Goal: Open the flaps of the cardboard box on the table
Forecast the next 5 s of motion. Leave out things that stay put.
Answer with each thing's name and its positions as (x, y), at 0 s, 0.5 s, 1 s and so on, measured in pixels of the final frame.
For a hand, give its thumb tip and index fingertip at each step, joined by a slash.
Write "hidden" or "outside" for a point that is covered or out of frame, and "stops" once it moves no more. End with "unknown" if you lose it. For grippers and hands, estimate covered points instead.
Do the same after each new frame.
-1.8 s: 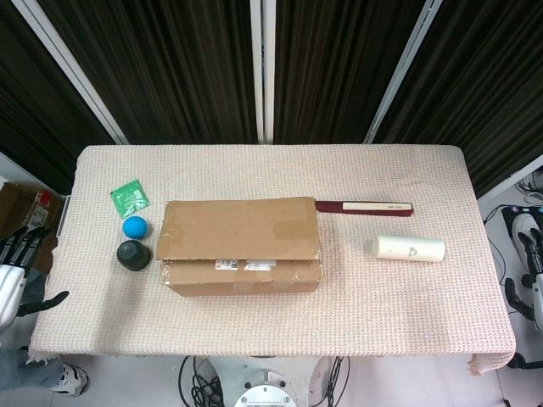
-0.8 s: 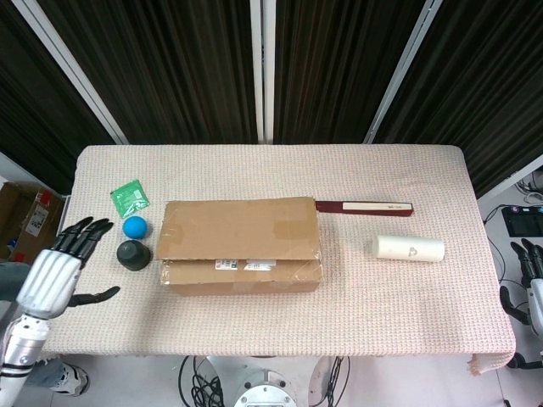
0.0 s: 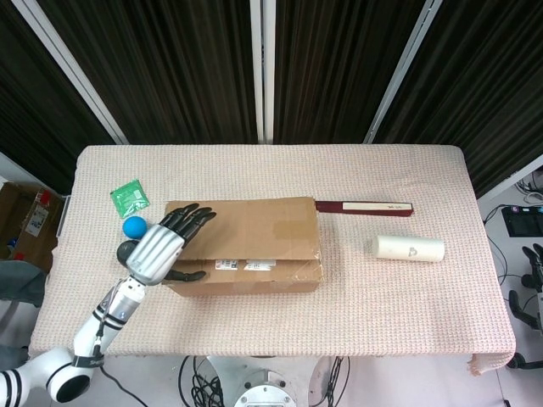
brown cardboard box: (241, 246) (243, 243) (242, 232) (242, 227) (242, 244) stops
left robot hand: (205, 273)/(216, 214) (200, 249)/(209, 187) (199, 207)/(205, 147) (197, 173)/(200, 115) (184, 187)/(181, 125) (103, 266)/(77, 204) (72, 296)/(39, 236) (69, 300)/(35, 242) (68, 297)/(35, 240) (68, 296)/(35, 238) (72, 294)/(39, 236)
right robot hand: (512, 291)/(523, 247) (511, 287)/(520, 244) (508, 286)/(517, 243) (507, 284)/(515, 241) (508, 278)/(515, 231) (455, 244)/(451, 200) (361, 219)/(342, 184) (293, 210)/(266, 185) (273, 213)/(244, 197) (272, 216)/(243, 205) (280, 218)/(247, 197)

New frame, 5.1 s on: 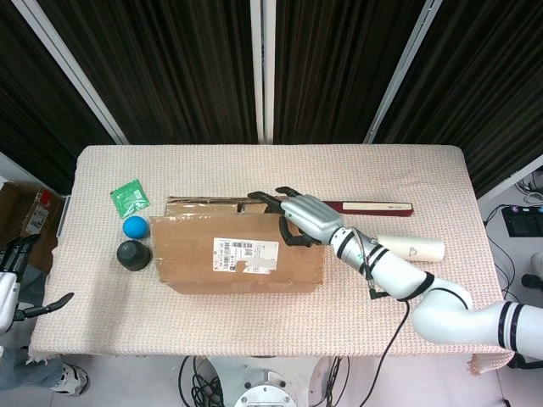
brown cardboard box: (239, 245) (238, 246) (237, 277) (241, 253) (241, 253) (241, 253) (250, 254) (252, 252) (263, 246) (260, 251) (258, 253)
left robot hand: (73, 293)/(40, 235) (77, 291)/(45, 231) (79, 292)/(47, 232) (81, 293)/(48, 232) (73, 292)/(40, 232) (72, 293)/(38, 233) (74, 293)/(40, 233) (83, 292)/(52, 231) (92, 292)/(64, 231) (95, 290)/(68, 228) (161, 268)/(164, 206)
right robot hand: (283, 218)/(248, 195) (296, 257)/(255, 231) (324, 293)/(275, 269) (315, 260)/(279, 247) (280, 252)/(253, 237) (264, 263)/(236, 245) (266, 253)/(247, 240) (309, 229)/(291, 225) (362, 213)/(341, 212) (400, 201)/(368, 184) (434, 205)/(408, 166)

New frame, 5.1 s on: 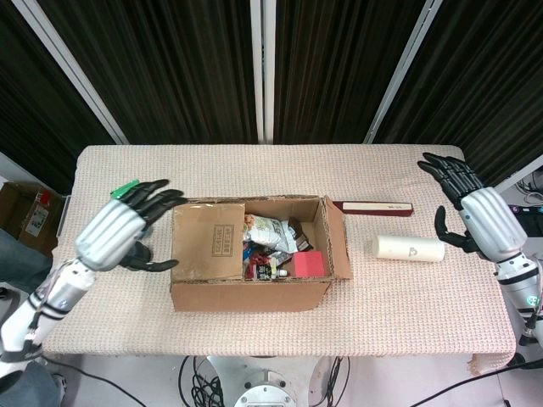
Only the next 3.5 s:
brown cardboard box: (258, 253) (258, 253) (258, 253) (253, 252) (249, 251) (248, 250) (235, 247) (230, 248)
left robot hand: (177, 262)/(187, 200) (244, 278)/(263, 231) (250, 284)/(263, 243) (240, 281)/(247, 243) (227, 272)/(231, 232) (194, 261)/(194, 219) (153, 251)/(147, 210) (108, 246)/(100, 204)
right robot hand: (441, 207)/(417, 163) (488, 208)/(473, 160) (494, 207)/(480, 158) (487, 205)/(471, 158) (480, 204)/(464, 158) (468, 207)/(451, 161) (458, 210)/(440, 165) (460, 213)/(441, 169)

